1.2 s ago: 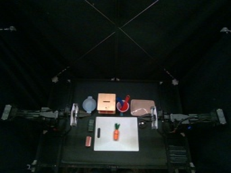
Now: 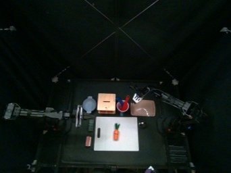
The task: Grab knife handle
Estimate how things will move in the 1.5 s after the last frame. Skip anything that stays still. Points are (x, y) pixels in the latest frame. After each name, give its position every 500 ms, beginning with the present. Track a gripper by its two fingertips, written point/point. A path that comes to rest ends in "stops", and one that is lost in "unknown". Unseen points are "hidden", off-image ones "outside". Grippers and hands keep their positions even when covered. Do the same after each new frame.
right gripper: (133, 105)/(129, 101) (130, 101)/(125, 97) (128, 101)/(122, 97) (128, 102)/(122, 98)

